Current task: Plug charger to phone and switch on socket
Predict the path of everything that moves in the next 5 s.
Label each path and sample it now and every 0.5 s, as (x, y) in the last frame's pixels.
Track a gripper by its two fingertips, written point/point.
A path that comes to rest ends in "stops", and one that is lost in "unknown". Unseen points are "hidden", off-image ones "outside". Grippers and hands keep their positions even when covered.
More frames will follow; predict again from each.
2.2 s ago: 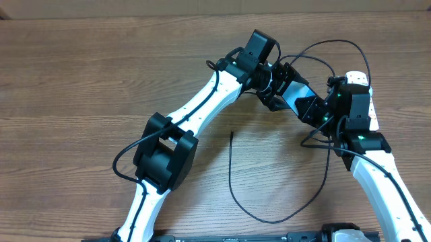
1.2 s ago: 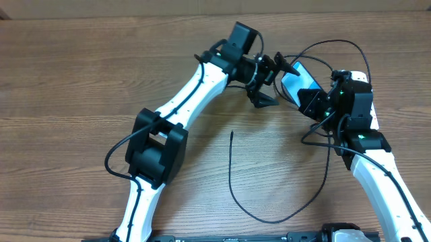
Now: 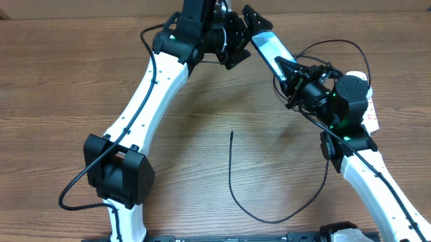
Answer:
blue-screen Galaxy smartphone: (275, 56) (274, 56) (273, 57) (272, 54) (268, 50) (211, 45) (176, 42) stops
robot's left gripper: (250, 52)/(271, 26) (264, 55)/(284, 26) (270, 46)/(275, 39) (271, 44)/(272, 43) (260, 39)/(260, 38) (193, 29)/(193, 29) (179, 31)/(180, 31) stops
robot's right gripper: (275, 62)/(275, 63) (268, 63)/(268, 63) (269, 60)/(269, 60) (271, 57)/(269, 61) (280, 39)/(262, 69) (270, 60)/(271, 83) (255, 85)/(274, 99) (240, 108)/(268, 117) (236, 122)/(265, 130) (221, 128)/(251, 135) (224, 134)/(252, 142)

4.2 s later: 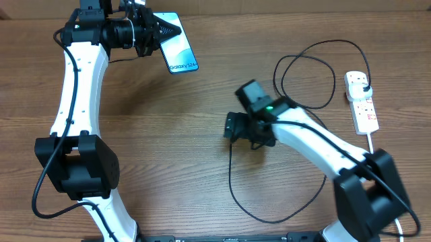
robot's right gripper: (227, 132)/(257, 138) (223, 131)/(252, 139) (221, 134)/(249, 140) (222, 138)/(244, 142) (226, 139)/(239, 141) (223, 139)/(236, 141) (223, 140)/(236, 142) (225, 139)/(232, 141) (230, 142)/(230, 142) (223, 118)/(223, 118) (222, 108)/(222, 108)

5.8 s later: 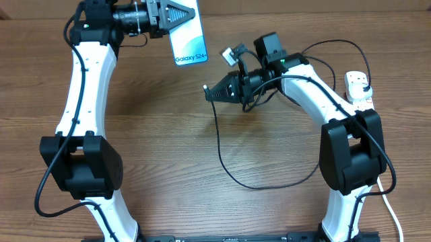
blue-screen Galaxy smartphone: (185, 28) (189, 11) (187, 5) (179, 5) (173, 4) (177, 3) (181, 2) stops
black charger cable: (296, 108) (290, 101) (286, 99) (285, 98) stops
robot's left gripper: (193, 14)/(193, 13) outside outside outside outside outside outside stops
robot's right gripper: (208, 98)/(208, 98) (201, 72)/(201, 72) (199, 59)/(199, 59) (198, 55)/(198, 55) (197, 51)/(197, 51) stops

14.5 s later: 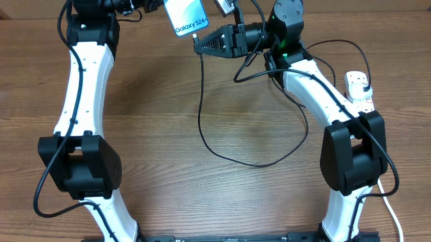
blue-screen Galaxy smartphone: (181, 1) (182, 2) (184, 3) (184, 3) (184, 3) (183, 3) (184, 3) (186, 3) (188, 5) (190, 10) (185, 13)
robot's right gripper: (197, 48)/(197, 48) (197, 49)/(197, 49) (197, 49)/(197, 49) (197, 49)/(197, 49) (197, 49)/(197, 49) (197, 49)/(197, 49) (198, 49)/(198, 49) (199, 48)/(199, 48) (201, 47)/(201, 47) (201, 54)/(201, 54) (203, 42)/(201, 42)

